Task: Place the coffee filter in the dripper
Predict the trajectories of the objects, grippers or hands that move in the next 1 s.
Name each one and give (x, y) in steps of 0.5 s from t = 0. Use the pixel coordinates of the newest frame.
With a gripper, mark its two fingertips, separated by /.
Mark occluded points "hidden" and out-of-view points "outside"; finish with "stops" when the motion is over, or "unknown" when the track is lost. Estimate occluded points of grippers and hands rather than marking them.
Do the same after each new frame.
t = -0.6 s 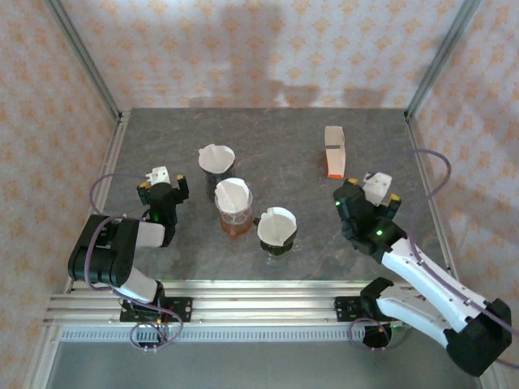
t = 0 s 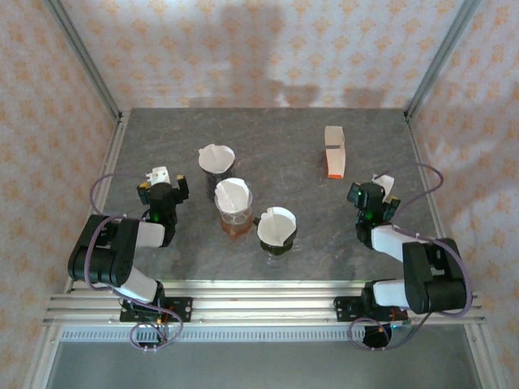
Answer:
robot's right gripper: (362, 187)/(389, 197) (358, 179)/(384, 188) (357, 178)/(384, 187)

